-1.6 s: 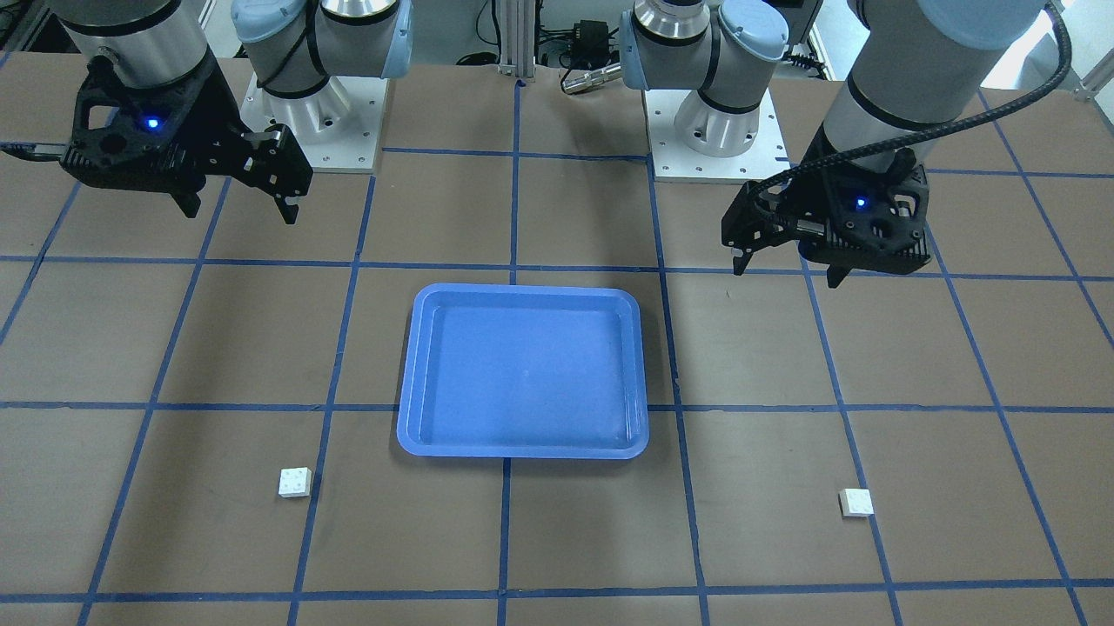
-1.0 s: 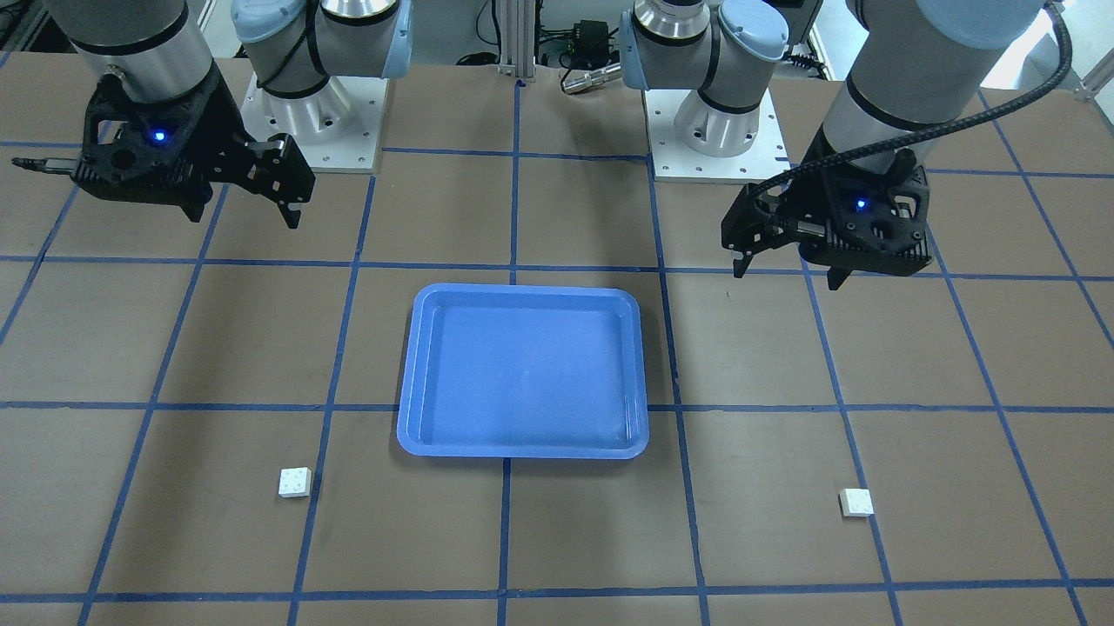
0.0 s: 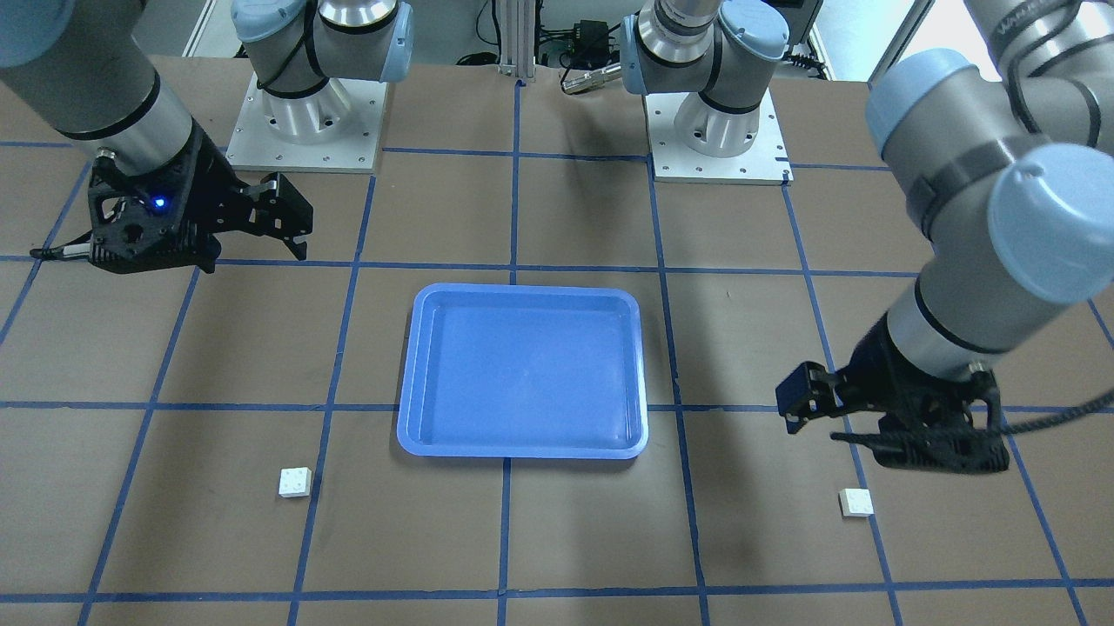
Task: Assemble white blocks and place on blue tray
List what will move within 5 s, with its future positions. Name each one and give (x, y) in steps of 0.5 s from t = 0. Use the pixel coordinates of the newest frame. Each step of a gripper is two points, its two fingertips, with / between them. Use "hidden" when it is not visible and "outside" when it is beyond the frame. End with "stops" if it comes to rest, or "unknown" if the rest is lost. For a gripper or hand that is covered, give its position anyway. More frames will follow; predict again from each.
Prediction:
robot's left gripper: (875, 426)/(789, 420) (904, 534)/(828, 533) (905, 561)/(833, 557) (910, 523)/(841, 519) (905, 509)/(843, 503) (888, 512)/(832, 506) (870, 511)/(847, 508) (873, 511)/(850, 509) (827, 501)/(802, 499) (666, 431)/(641, 428) (580, 390)/(557, 389)
robot's right gripper: (300, 255)/(216, 267) (222, 330)/(144, 379) (216, 393)/(168, 464) (225, 429)/(186, 501) (232, 442)/(202, 514) (251, 447)/(229, 517) (271, 448)/(256, 517) (289, 449)/(279, 516) (295, 449)/(287, 513) (299, 455)/(293, 505) (298, 467)/(295, 494)

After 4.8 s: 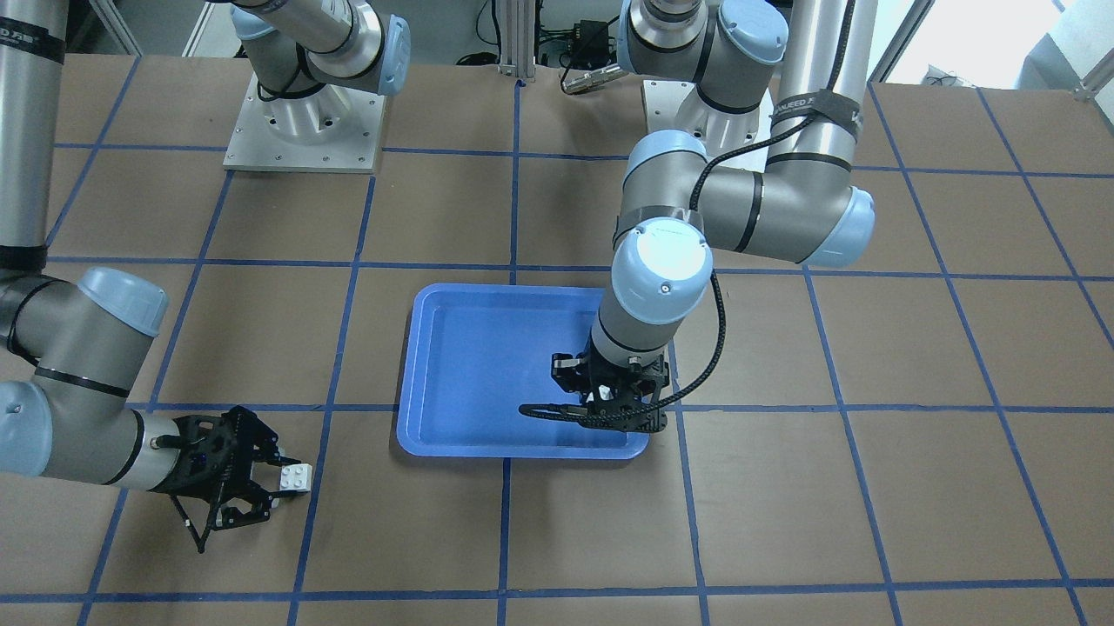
small white block: (296, 478) (303, 467) (311, 455) (332, 436) (375, 410) (420, 387) (466, 365) (481, 366) (494, 368) stops
robot's left gripper: (610, 400)/(586, 399) (568, 387)/(545, 387) (548, 376)/(526, 376) (547, 371)/(523, 371) (575, 377)/(521, 376) (638, 395)/(589, 394) (611, 393)/(607, 393) (598, 391)/(598, 391) (584, 392)/(584, 392) (578, 392)/(577, 392) (574, 387)/(574, 387)
robot's right gripper: (299, 464)/(295, 497) (296, 467)/(293, 494) (296, 448)/(291, 476) (337, 427)/(333, 455) (370, 394)/(367, 422) (421, 374)/(417, 400) (467, 356)/(465, 380) (480, 356)/(479, 379) (493, 361)/(494, 383) (501, 360)/(503, 382) (502, 364)/(504, 386)

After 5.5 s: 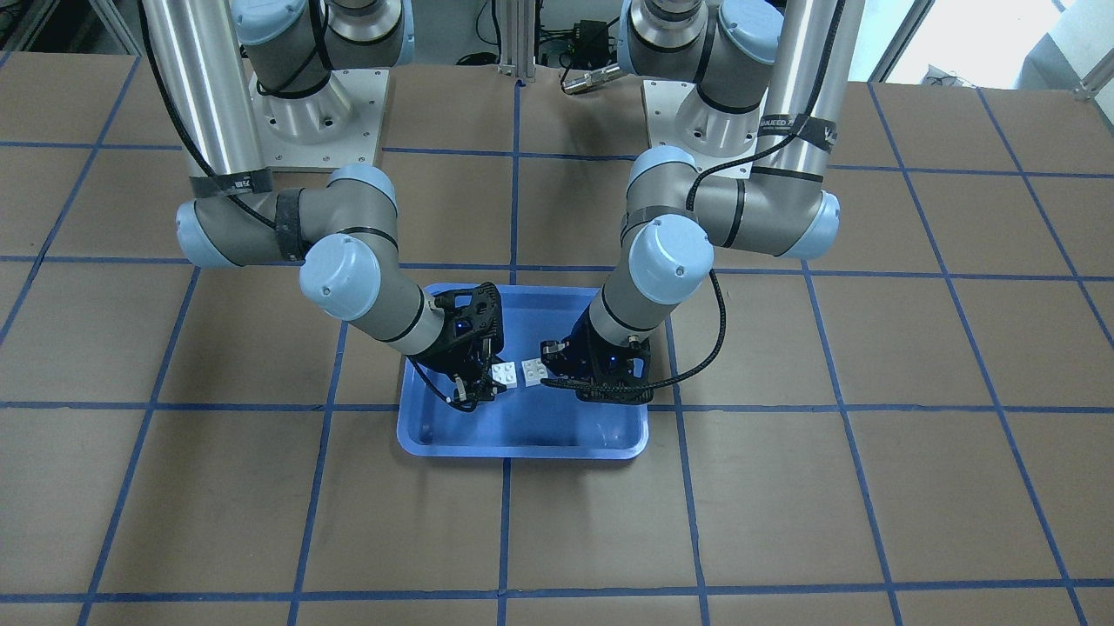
robot's left gripper: (565, 382)/(564, 382) (562, 381)/(561, 381) (561, 378)/(561, 378) (558, 376)/(558, 376) (557, 376)/(557, 376) (558, 376)/(557, 376) (555, 375)/(555, 375) (551, 372)/(551, 372) (555, 378)/(555, 378) (614, 398)/(614, 398) (735, 402)/(734, 402)
robot's right gripper: (503, 367)/(504, 389) (505, 366)/(506, 388) (508, 363)/(510, 385) (517, 358)/(518, 380) (514, 347)/(517, 388) (506, 339)/(498, 396) (484, 334)/(456, 391) (425, 319)/(373, 368) (353, 304)/(280, 334) (245, 261)/(163, 268) (223, 220)/(143, 206)

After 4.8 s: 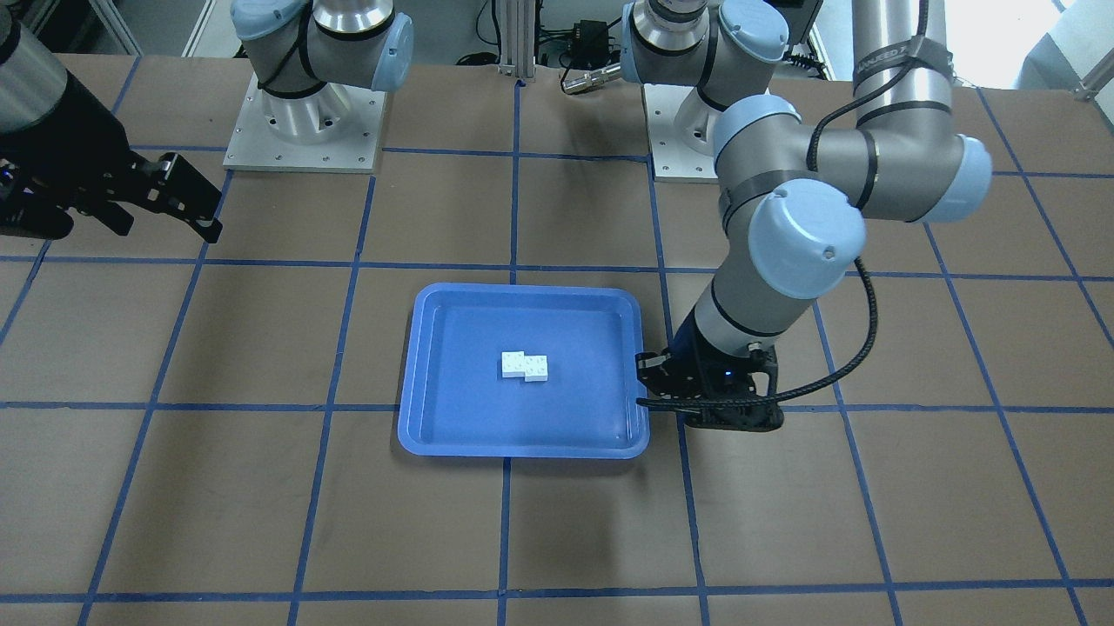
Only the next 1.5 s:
robot's left gripper: (665, 403)/(665, 403) (813, 386)/(808, 385) (820, 322)/(770, 316) (818, 308)/(735, 300)
robot's right gripper: (218, 237)/(136, 231) (250, 214)/(168, 199) (259, 210)/(173, 190) (267, 207)/(179, 191)

